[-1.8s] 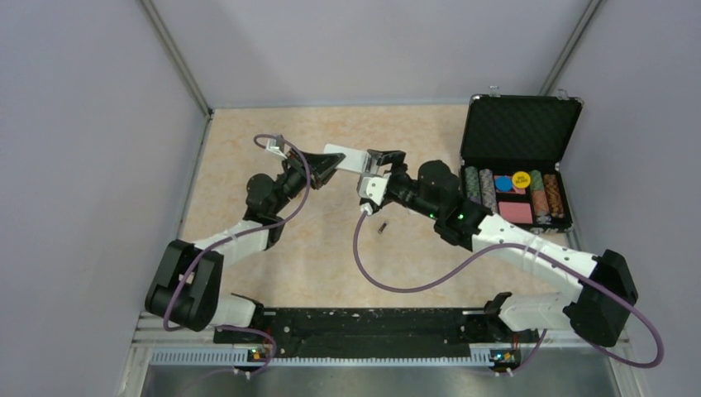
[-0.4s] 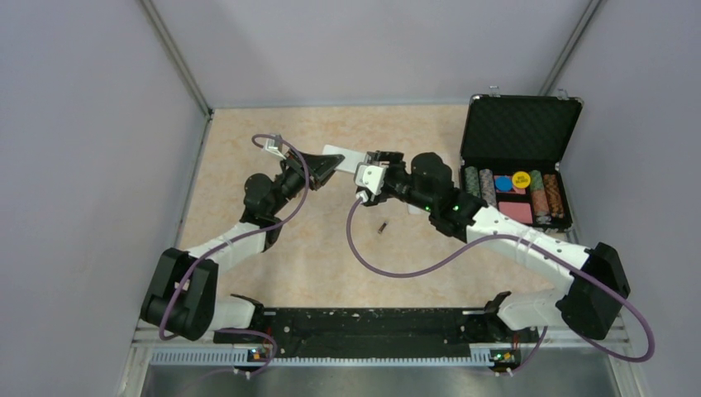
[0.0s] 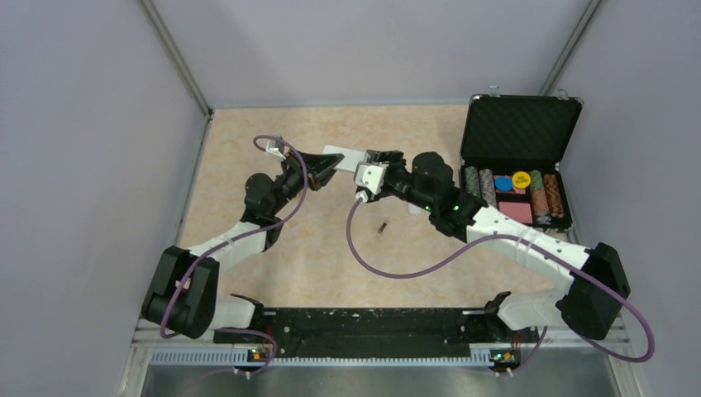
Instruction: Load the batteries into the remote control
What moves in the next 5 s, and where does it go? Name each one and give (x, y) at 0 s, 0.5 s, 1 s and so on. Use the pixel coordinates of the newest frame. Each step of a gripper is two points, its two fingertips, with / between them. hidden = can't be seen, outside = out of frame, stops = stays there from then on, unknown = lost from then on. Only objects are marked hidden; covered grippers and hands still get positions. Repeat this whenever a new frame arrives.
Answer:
small black battery: hidden (366, 162) (368, 167) (369, 168) (371, 174) (371, 176) (371, 177) (370, 174) (368, 168) (365, 161) (361, 158)
robot's left gripper: (343, 157)/(342, 154) (343, 157)/(342, 153) (345, 159)/(343, 155) (345, 160)/(343, 156) (347, 166)/(346, 161) (348, 167)/(347, 163) (348, 168)/(347, 163) (346, 164)/(345, 160) (344, 158)/(343, 155) (340, 154)/(339, 150) (330, 148)/(329, 145)
robot's right gripper: (361, 173)/(367, 151) (362, 172)/(367, 150) (364, 176)/(367, 156) (366, 175)/(367, 157) (371, 180)/(371, 165) (372, 180)/(372, 166) (370, 189)/(372, 166) (365, 188)/(373, 161) (367, 183)/(385, 152) (376, 169)/(407, 139) (370, 146)/(393, 157)

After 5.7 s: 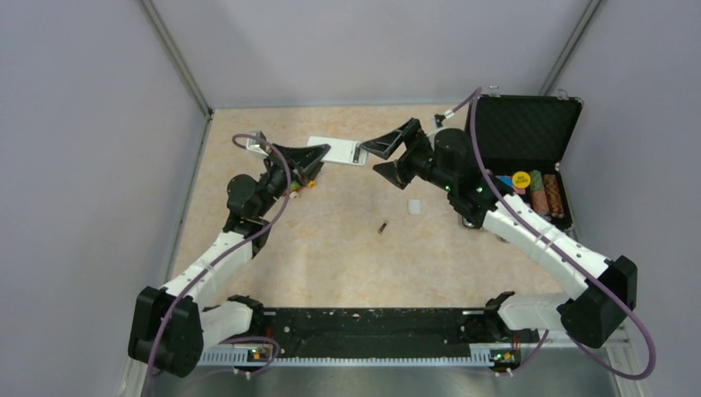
white remote control: (336, 151) (337, 152) (340, 154) (342, 155) (339, 150) (333, 155) (327, 172) (321, 182) (303, 184) (280, 186) (260, 188)
small black battery: (382, 227) (382, 227) (382, 227) (382, 227) (382, 227) (382, 227) (382, 227) (382, 227) (363, 217) (350, 210) (338, 206)
small black battery: (356, 155) (356, 156) (358, 157) (359, 158) (358, 153) (352, 159) (345, 178) (337, 188) (320, 189) (295, 190) (273, 191)
robot's left gripper: (330, 148)/(328, 145) (331, 150)/(329, 147) (332, 151)/(331, 148) (333, 151)/(332, 147) (331, 147)/(329, 143) (324, 151)/(323, 148) (320, 168)/(322, 166) (314, 179)/(316, 176) (301, 180)/(303, 177) (267, 176)/(271, 172) (249, 187)/(253, 182)
robot's right gripper: (363, 144)/(374, 164) (361, 144)/(371, 161) (360, 146)/(368, 158) (361, 148)/(365, 154) (358, 146)/(361, 148) (353, 149)/(369, 161) (383, 161)/(392, 168) (385, 220)/(396, 223) (382, 225)/(393, 226) (346, 196)/(360, 196) (340, 195)/(358, 191)

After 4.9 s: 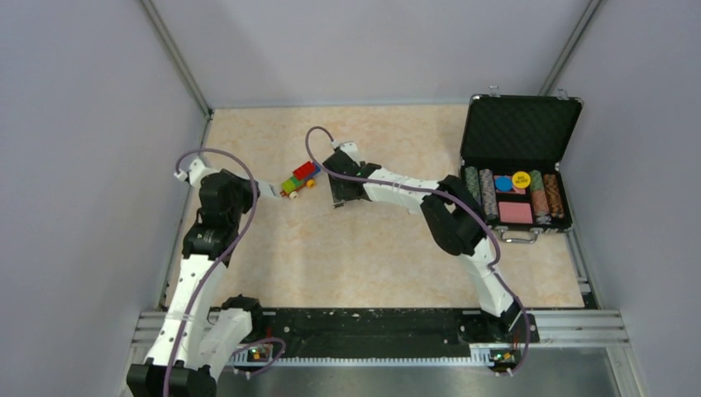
small black battery: (338, 205) (342, 218) (347, 231) (354, 247) (385, 275) (418, 288) hidden hidden (453, 299) (450, 299) (424, 260)
robot's right gripper: (340, 195)/(358, 191) (342, 201)/(359, 195) (342, 227)/(350, 213) (345, 242)/(348, 227) (362, 258)/(364, 243) (392, 250)/(411, 240) (432, 297)/(451, 296) (442, 304)/(452, 306) (443, 291)/(459, 294) (447, 293)/(453, 294) (436, 270)/(436, 270)

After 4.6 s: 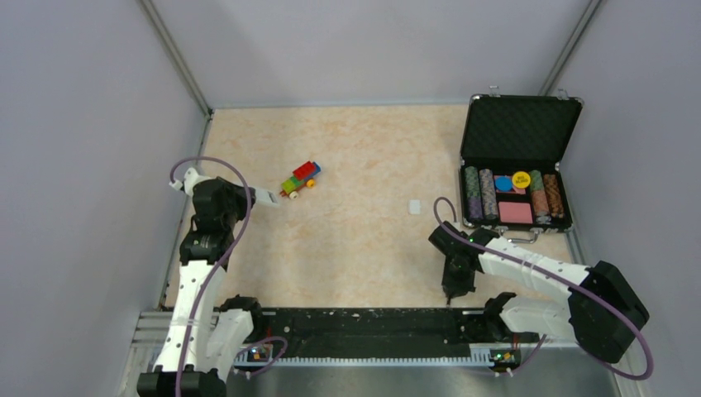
white remote control: (259, 195) (260, 193) (264, 191) (266, 192) (267, 194) (267, 194) (266, 195) (266, 196) (266, 194) (265, 193) (273, 187)
small black battery: (449, 299) (417, 250) (390, 227) (386, 227) (391, 236) (392, 239) hidden hidden hidden hidden hidden
small black battery: (272, 198) (273, 196) (278, 195) (280, 196) (282, 198) (281, 198) (280, 199) (280, 199) (279, 198) (278, 196) (287, 192)
robot's left gripper: (248, 194)/(251, 189) (250, 193)/(253, 188) (254, 190)/(257, 186) (258, 192)/(261, 187) (259, 193)/(263, 189) (257, 194)/(260, 190) (256, 194)/(260, 190) (256, 193)/(260, 189) (256, 192)/(259, 188) (256, 192)/(260, 187) (263, 188)/(266, 184)
robot's right gripper: (449, 294)/(451, 294) (419, 245)/(420, 245) (385, 215)/(386, 216) (392, 227)/(392, 228) (389, 218)/(402, 232) (387, 228)/(400, 220) (395, 240)/(400, 224) (389, 239)/(391, 223) (393, 244)/(394, 230) (391, 234)/(391, 232) (383, 232)/(383, 232)

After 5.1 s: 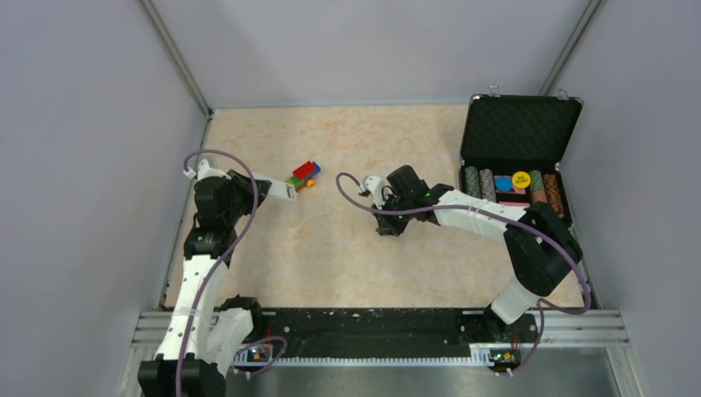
white remote control: (274, 186) (300, 184) (304, 187) (308, 191) (310, 193) (310, 195) stops
small black battery: hidden (355, 205) (346, 204) (337, 203) (332, 203) stops
small black battery: (288, 191) (316, 190) (321, 193) (324, 197) (326, 200) (326, 202) stops
robot's left gripper: (265, 186)/(269, 182) (292, 182)/(294, 180) (295, 183)/(296, 180) (302, 190)/(304, 187) (303, 188)/(305, 186) (304, 193)/(305, 190) stops
robot's right gripper: (381, 231)/(381, 230) (354, 203)/(355, 203) (343, 199)/(344, 200) (335, 200)/(335, 200) (332, 208)/(332, 209) (333, 206)/(334, 207) (332, 207)/(332, 208) (331, 206)/(332, 207) (330, 206)/(332, 208) (329, 204)/(332, 209) (335, 197)/(351, 215)

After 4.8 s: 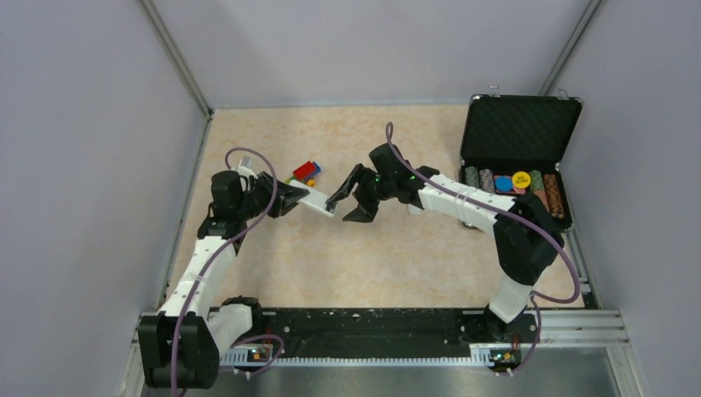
robot's left gripper: (306, 195)/(307, 191) (308, 196)/(310, 192) (315, 196)/(316, 192) (317, 198)/(318, 194) (317, 197)/(319, 193) (318, 193)/(319, 189) (318, 191)/(319, 187) (319, 188)/(320, 185) (318, 192)/(319, 190) (314, 195)/(316, 193) (312, 195)/(315, 193)
robot's right gripper: (328, 202)/(342, 218) (337, 184)/(353, 202) (346, 192)/(363, 189) (335, 218)/(352, 209) (336, 218)/(349, 211) (336, 215)/(345, 211) (337, 212)/(344, 210) (337, 209)/(348, 208) (340, 188)/(351, 189) (396, 195)/(407, 194) (406, 204)/(414, 204)

